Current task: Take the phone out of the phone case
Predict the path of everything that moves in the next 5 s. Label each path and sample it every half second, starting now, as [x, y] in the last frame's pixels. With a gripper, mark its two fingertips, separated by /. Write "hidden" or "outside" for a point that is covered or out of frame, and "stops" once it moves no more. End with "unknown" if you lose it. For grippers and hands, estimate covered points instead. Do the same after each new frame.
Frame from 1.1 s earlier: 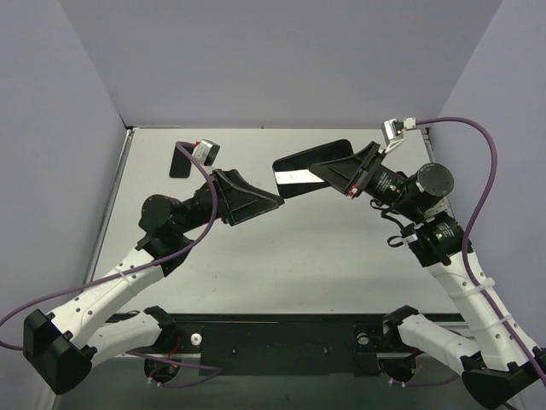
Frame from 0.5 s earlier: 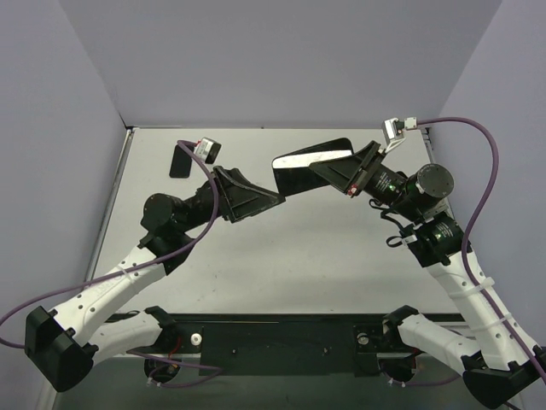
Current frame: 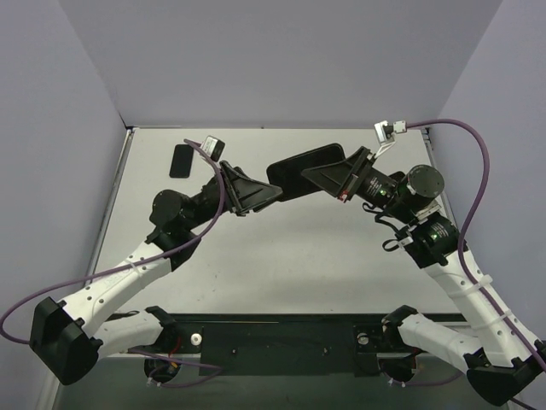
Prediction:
black smartphone: [307, 172] [300, 173] [294, 173] [283, 167] [281, 167] [279, 166] [268, 167] [226, 157] [214, 162] [208, 163] [205, 164]
black phone case: [307, 172] [300, 173] [294, 173] [283, 167] [281, 167] [288, 167] [336, 174] [385, 190] [388, 205] [387, 210] [385, 210]
robot's left gripper: [286, 189]/[281, 187] [283, 177]/[281, 176] [276, 176]/[276, 175] [267, 174]/[266, 172] [266, 174]/[265, 173] [265, 174]/[263, 173] [260, 178]/[259, 177] [213, 166]/[213, 165] [210, 167]/[210, 165] [200, 168]/[200, 166] [202, 170]/[201, 166]
robot's right gripper: [303, 172]/[304, 172] [296, 174]/[297, 174] [283, 197]/[292, 193] [274, 207]/[284, 202] [264, 198]/[270, 197] [274, 184]/[276, 184] [328, 188]/[331, 190] [369, 208]/[372, 209] [373, 219]/[376, 220] stops

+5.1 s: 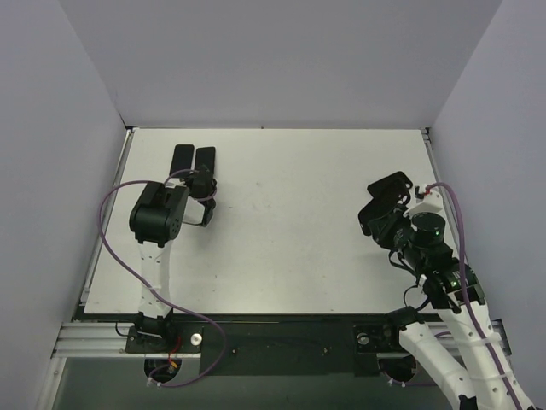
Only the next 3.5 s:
black phone case: [385, 210] [378, 203] [378, 202] [383, 194] [402, 201] [409, 207] [407, 212] [406, 213]
robot's left gripper: [203, 172]/[202, 167] [207, 174]/[201, 155] [204, 180]/[199, 157] [200, 186]/[199, 161] [230, 174]/[237, 152] [262, 175]/[277, 176] [256, 175]/[272, 180] [246, 173]/[263, 176]
robot's right gripper: [371, 222]/[374, 223] [365, 219]/[368, 220] [366, 220]/[369, 220] [367, 208]/[370, 210] [394, 209]/[395, 212] [400, 215]/[400, 218] [396, 215]/[401, 228] [388, 211]/[411, 231]

